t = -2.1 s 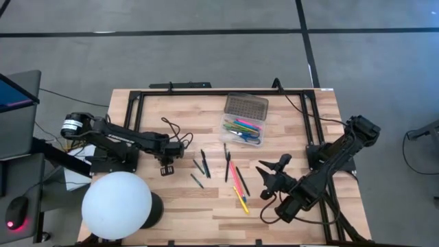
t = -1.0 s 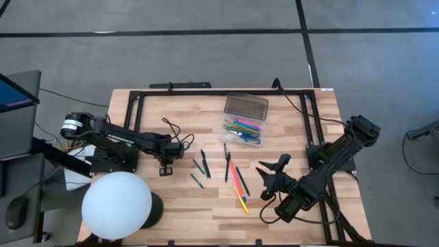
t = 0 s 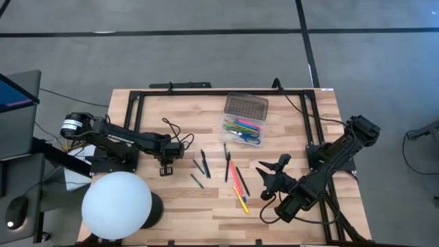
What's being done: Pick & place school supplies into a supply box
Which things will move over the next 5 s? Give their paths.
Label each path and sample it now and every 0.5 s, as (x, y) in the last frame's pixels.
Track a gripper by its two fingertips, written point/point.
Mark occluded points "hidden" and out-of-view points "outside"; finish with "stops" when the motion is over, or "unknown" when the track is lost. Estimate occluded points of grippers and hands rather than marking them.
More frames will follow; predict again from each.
robot's left gripper: (172, 159)/(172, 160) (173, 159)/(173, 159) (186, 156)/(186, 157) (211, 147)/(211, 148) (224, 140)/(224, 140) (237, 127)/(237, 128) (240, 124)/(240, 126) (239, 126)/(239, 131) (221, 133)/(221, 138) (202, 152)/(201, 158) (191, 166)/(190, 171)
robot's right gripper: (256, 167)/(259, 162) (256, 166)/(258, 161) (254, 161)/(257, 156) (255, 160)/(257, 155) (255, 160)/(257, 155) (255, 161)/(257, 156) (255, 162)/(257, 157) (255, 162)/(257, 157) (253, 156)/(256, 151) (251, 151)/(254, 147) (235, 162)/(237, 157)

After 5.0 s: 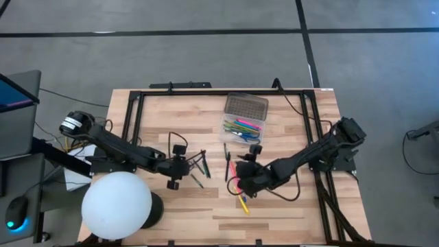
black pencil: (243, 181) (243, 181) (243, 181) (243, 181) (243, 181) (248, 178) hidden hidden hidden hidden (257, 163)
robot's right gripper: (235, 162)/(237, 157) (242, 169)/(244, 165) (243, 178)/(245, 173) (243, 182)/(245, 178) (242, 183)/(245, 179) (253, 182)/(254, 179) (262, 185)/(263, 184) (265, 185)/(266, 184) (265, 184)/(265, 184) (268, 179)/(268, 179) (259, 163)/(260, 163)

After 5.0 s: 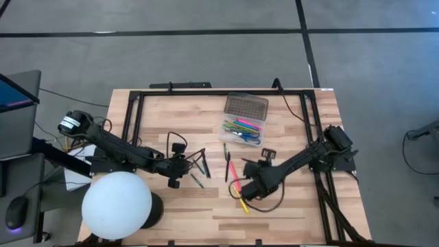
black pencil: (257, 163) hidden hidden hidden hidden (238, 128) stops
teal crayon: (197, 181) (197, 181) (197, 181) (197, 181) (197, 181) (197, 181) (197, 181) (198, 179) (195, 177) (190, 174) (189, 174)
robot's left gripper: (191, 163)/(190, 168) (192, 163)/(191, 168) (192, 163)/(191, 168) (192, 163)/(191, 168) (195, 167)/(194, 172) (200, 177)/(198, 182) (199, 180)/(198, 183) (198, 176)/(197, 179) (192, 177)/(192, 177) (187, 173)/(187, 174) (186, 173)/(186, 175)
robot's right gripper: (259, 163)/(260, 163) (250, 133)/(250, 132) (247, 127)/(248, 125) (244, 126)/(247, 123) (236, 133)/(239, 128) (253, 162)/(255, 157) (265, 176)/(268, 170) stops

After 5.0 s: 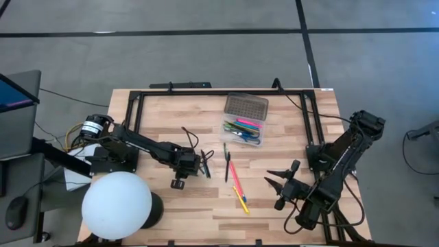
teal crayon: (189, 174) (189, 174) (194, 174) (204, 164) (215, 155) (225, 145) (231, 134) (233, 130) stops
robot's left gripper: (186, 173)/(186, 175) (186, 172)/(186, 173) (186, 173)/(186, 174) (190, 173)/(190, 174) (202, 166)/(202, 166) (226, 144)/(226, 144) (232, 134)/(232, 135) (231, 127)/(231, 130) (227, 127)/(227, 132) (201, 150)/(199, 155) (195, 162)/(194, 167)
robot's right gripper: (265, 177)/(267, 171) (262, 173)/(264, 168) (261, 172)/(263, 167) (261, 172)/(263, 167) (261, 172)/(263, 167) (261, 172)/(263, 167) (261, 171)/(263, 166) (261, 171)/(263, 166) (258, 166)/(260, 161) (248, 164)/(250, 159) (241, 175)/(243, 171)

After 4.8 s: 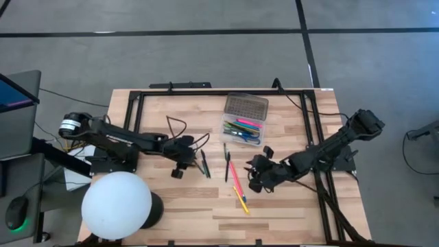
orange pencil with blue cap: (239, 182) (239, 182) (239, 182) (239, 182) (240, 180) hidden (266, 179) (274, 180) stops
pink pencil: (236, 180) (236, 180) (236, 180) (236, 180) (226, 183) stops
yellow pen: (241, 200) (241, 200) (241, 200) (241, 200) (232, 208) stops
robot's right gripper: (244, 168)/(246, 164) (237, 181)/(239, 176) (236, 181)/(238, 176) (237, 181)/(239, 176) (237, 182)/(239, 178) (251, 179)/(254, 175) (264, 180)/(267, 176) (271, 173)/(274, 170) (274, 178)/(278, 175) (275, 181)/(279, 178) (275, 182)/(279, 179)

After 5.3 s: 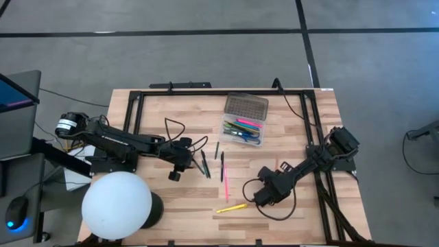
orange pencil with blue cap: (275, 180) hidden hidden hidden hidden (279, 201) hidden (279, 200) stops
robot's right gripper: (274, 184)/(277, 181) (271, 185)/(274, 181) (277, 179)/(281, 177) (274, 180)/(278, 178) (272, 182)/(282, 177) (272, 185)/(280, 177) (269, 200)/(274, 190) (273, 198)/(279, 189) (280, 202)/(284, 196) (279, 198)/(279, 198) (269, 190)/(270, 190)

